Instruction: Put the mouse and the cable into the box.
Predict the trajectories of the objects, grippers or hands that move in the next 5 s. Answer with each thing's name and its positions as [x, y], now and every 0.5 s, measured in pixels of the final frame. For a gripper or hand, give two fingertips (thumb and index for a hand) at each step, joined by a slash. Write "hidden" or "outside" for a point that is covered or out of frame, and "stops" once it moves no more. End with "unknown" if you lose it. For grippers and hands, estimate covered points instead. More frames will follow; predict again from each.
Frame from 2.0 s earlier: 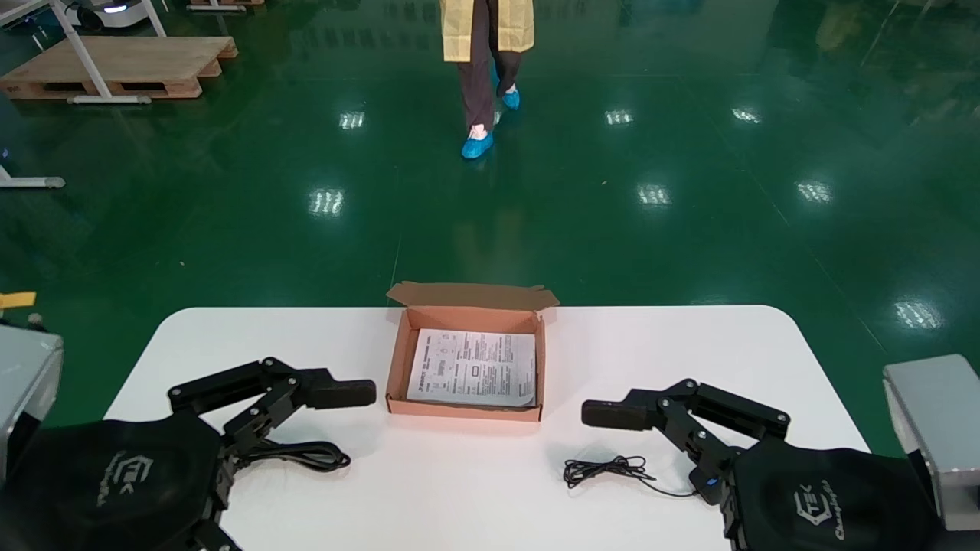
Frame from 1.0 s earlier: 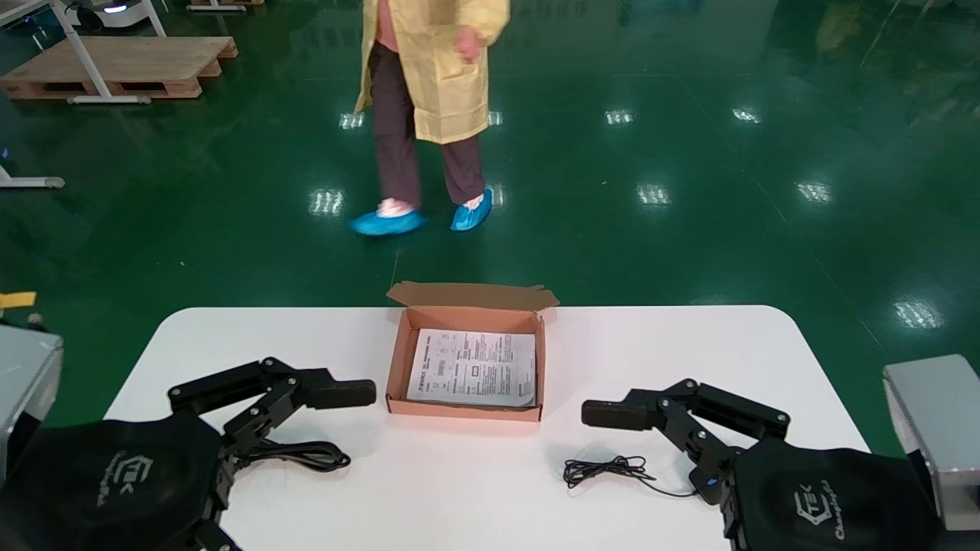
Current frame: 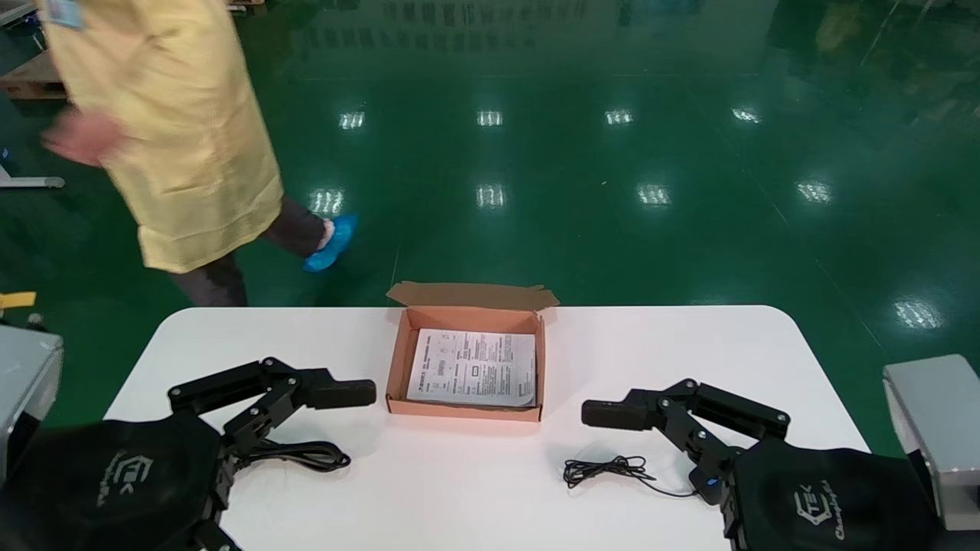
robot's left gripper: outside/[357, 416] [337, 549]/[347, 451] [325, 474]/[333, 398] [273, 484]/[285, 419] [273, 481]/[284, 421] [274, 482]/[289, 423] [274, 487]/[290, 430] [274, 487]/[290, 430] [274, 488]/[290, 430] [274, 487]/[290, 431] [278, 480]/[291, 436]
robot's right gripper: outside/[598, 434] [568, 541]/[580, 438] [579, 501]/[592, 424] [583, 515]/[597, 440] [583, 527]/[596, 449] [582, 516]/[596, 439] [585, 506]/[599, 436] [603, 494]/[612, 435] stops

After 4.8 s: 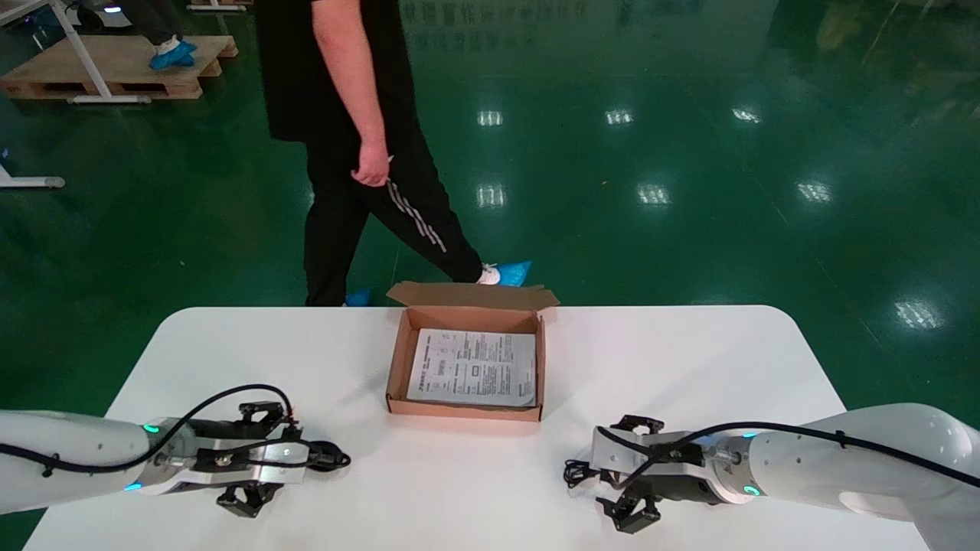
black bundled power cable: [286, 455] [287, 455] [288, 454] [295, 373] [423, 316] [455, 305] [465, 316] [483, 340] [489, 360] [494, 377] [496, 380]
black wired mouse: [720, 490] [720, 490] [720, 489] [706, 454] [645, 238] [639, 223] [643, 268] [642, 289] [642, 273] [638, 260] [619, 259]
hand of passer-by in black on the right: [386, 176]/[372, 185] [566, 126]/[554, 133] [697, 93]/[687, 98] [883, 54]/[872, 61] [963, 46]/[954, 52] outside outside outside outside outside outside
robot's left gripper: [276, 484]/[290, 433] [282, 473]/[290, 443] [286, 463]/[289, 452] [303, 397]/[305, 390] [421, 302]/[422, 295] [438, 300]/[439, 293] [467, 320]/[467, 314] [472, 335]/[472, 329] [472, 338]/[472, 328] [470, 341]/[470, 317] [435, 289]/[426, 246]
robot's right gripper: [603, 498]/[607, 446] [600, 489]/[602, 456] [599, 477]/[600, 466] [610, 415]/[610, 410] [658, 220]/[660, 215] [666, 194]/[668, 188] [666, 195]/[668, 189] stops

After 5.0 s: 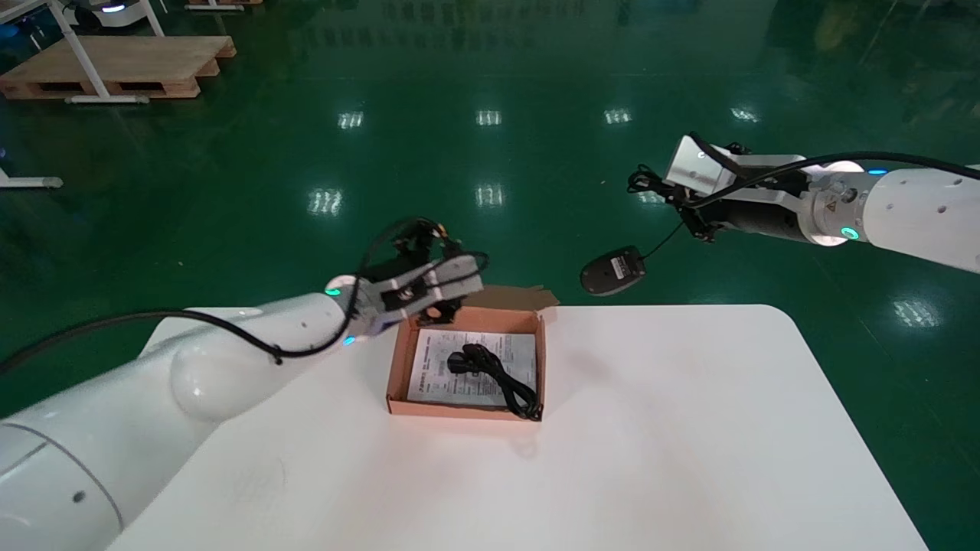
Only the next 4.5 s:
black wired mouse: [619, 259] [528, 275] [455, 310] [459, 379] [469, 381] stops
robot's left gripper: [435, 289]/[426, 246] [337, 252]/[320, 202] [337, 252]/[320, 202] [336, 252]/[319, 202] [336, 253]/[319, 202] [354, 298]/[332, 250] [396, 357]/[367, 312] [421, 382]/[391, 332] [403, 440]/[384, 356] outside/[355, 422]
robot's right gripper: [659, 198]/[661, 193] [594, 209]/[596, 204] [464, 269]/[464, 263] [466, 317]/[466, 312] [480, 320]/[480, 312] [478, 343]/[480, 321] [476, 390]/[492, 342] [493, 420]/[519, 354] [537, 476]/[559, 381] outside/[599, 435]

